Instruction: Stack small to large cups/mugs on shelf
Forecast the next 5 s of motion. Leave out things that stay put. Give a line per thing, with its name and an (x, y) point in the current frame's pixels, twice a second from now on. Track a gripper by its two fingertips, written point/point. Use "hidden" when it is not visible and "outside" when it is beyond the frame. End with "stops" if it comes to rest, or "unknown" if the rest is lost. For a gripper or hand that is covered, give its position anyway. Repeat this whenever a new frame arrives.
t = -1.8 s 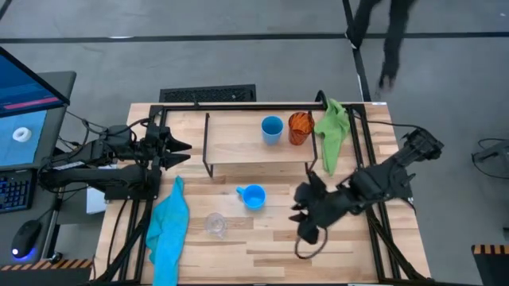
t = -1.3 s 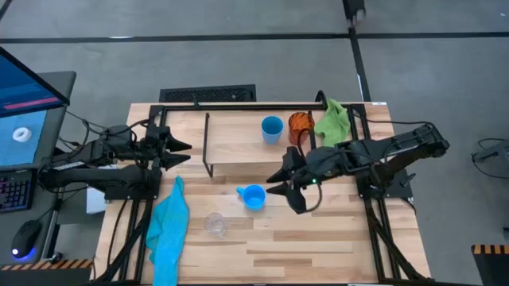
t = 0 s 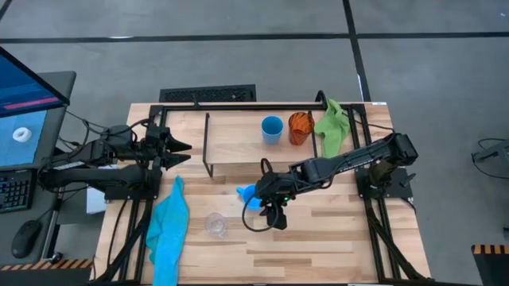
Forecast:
blue mug with handle: (253, 197) (253, 197) (253, 197) (253, 197) (254, 198) (254, 199) (254, 199) (252, 192) (257, 158) (301, 141) (363, 166)
robot's right gripper: (260, 216)/(260, 206) (262, 214)/(262, 205) (262, 212)/(260, 203) (259, 213)/(257, 203) (258, 213)/(256, 204) (259, 211)/(258, 204) (259, 208)/(259, 208) (255, 201)/(255, 200) (268, 168)/(268, 167) (319, 149)/(318, 148) (406, 185)/(405, 185)

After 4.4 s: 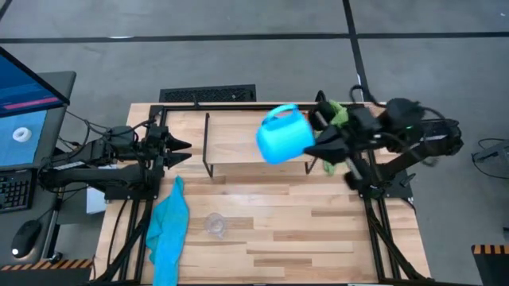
blue mug with handle: (285, 136) (366, 161) (354, 186) (297, 148) (267, 125) (256, 112) (246, 110) (243, 130) (245, 134) hidden hidden
robot's left gripper: (191, 146)/(191, 155) (191, 145)/(191, 154) (191, 144)/(191, 153) (191, 144)/(191, 153) (191, 142)/(192, 150) (189, 137)/(191, 144) stops
robot's right gripper: (304, 150)/(304, 149) (395, 172)/(394, 172) (380, 194)/(380, 194) (296, 159)/(296, 158) (277, 140)/(277, 140) (257, 128)/(257, 128) (240, 123)/(240, 122) (236, 140)/(236, 140) (241, 145)/(242, 144) (240, 143)/(241, 142) (238, 141)/(240, 139)

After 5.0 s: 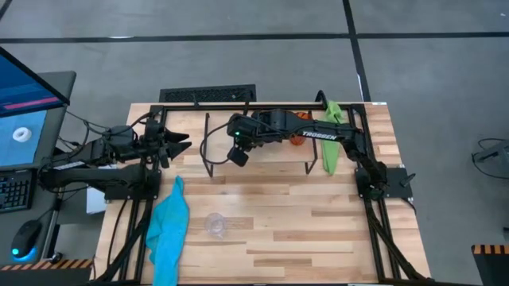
robot's right gripper: (238, 141)/(240, 139) (236, 140)/(238, 137) (235, 135)/(237, 133) (234, 136)/(237, 132) (233, 136)/(238, 129) (233, 137)/(238, 129) (238, 128)/(244, 119) (275, 146)/(277, 134) (268, 185)/(270, 172) (226, 205)/(225, 192) (217, 219)/(213, 208)

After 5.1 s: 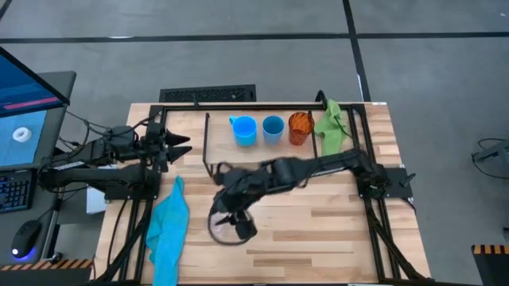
robot's right gripper: (216, 225)/(211, 215) (213, 239)/(209, 230) (213, 237)/(210, 229) (213, 234)/(211, 226) (218, 231)/(216, 223) (221, 228)/(218, 219) (222, 227)/(217, 217) (224, 234)/(218, 225) (224, 233)/(218, 224) stops

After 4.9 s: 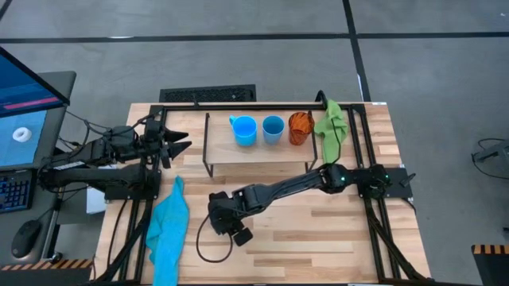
clear plastic mug: hidden hidden hidden (218, 183) (240, 143) (271, 126) (299, 125) (329, 155) (358, 184) (364, 204) (308, 176)
robot's right gripper: (225, 230)/(220, 222) (227, 229)/(224, 224) (224, 227)/(223, 226) (217, 203)/(216, 203) (241, 152)/(241, 151) (268, 138)/(268, 137) (299, 138)/(299, 136) (330, 173)/(330, 171) (370, 208)/(369, 206) (418, 258)/(417, 256) (314, 184)/(313, 182)

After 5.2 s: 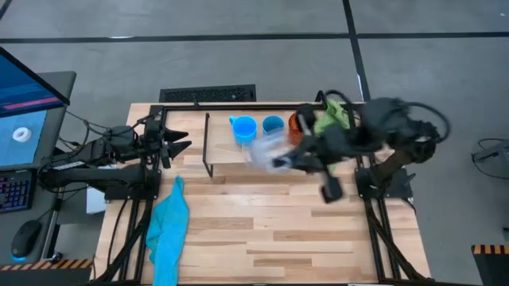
clear plastic mug: (269, 152) (223, 158) (212, 161) (216, 155) (220, 145) (221, 146) (222, 146) hidden hidden hidden hidden
robot's right gripper: (277, 166)/(277, 166) (220, 171)/(220, 170) (208, 170)/(208, 169) (214, 162)/(214, 162) (216, 149)/(216, 149) (215, 153)/(215, 153) (218, 153)/(218, 153) (219, 150)/(220, 148) (218, 148)/(218, 146) (219, 145)/(219, 142) (215, 143)/(216, 140)

